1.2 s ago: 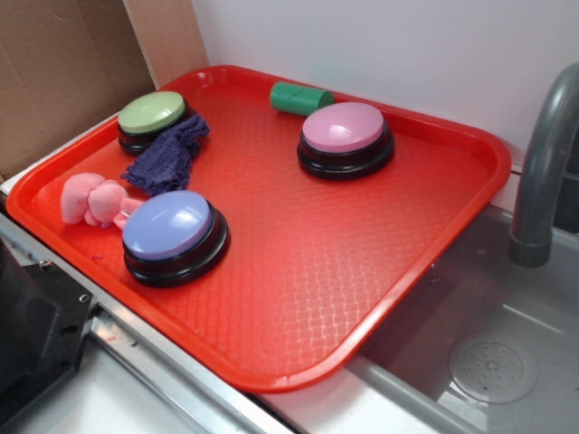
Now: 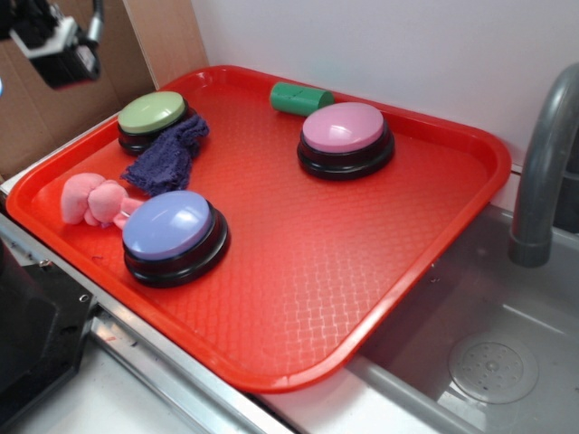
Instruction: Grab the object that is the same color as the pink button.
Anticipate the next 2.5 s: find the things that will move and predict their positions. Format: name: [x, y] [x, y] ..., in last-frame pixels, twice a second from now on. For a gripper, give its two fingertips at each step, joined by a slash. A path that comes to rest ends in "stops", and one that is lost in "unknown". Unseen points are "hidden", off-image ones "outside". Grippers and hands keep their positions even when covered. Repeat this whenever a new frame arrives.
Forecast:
pink plush bunny: [99, 201] [97, 202] [95, 204] [96, 204] [98, 198] [95, 134]
robot's right gripper: [0, 103]/[79, 85] [26, 189]/[96, 162] [52, 216]/[114, 186] [69, 213]/[120, 190] [81, 207]/[126, 189] [86, 136]/[133, 129]

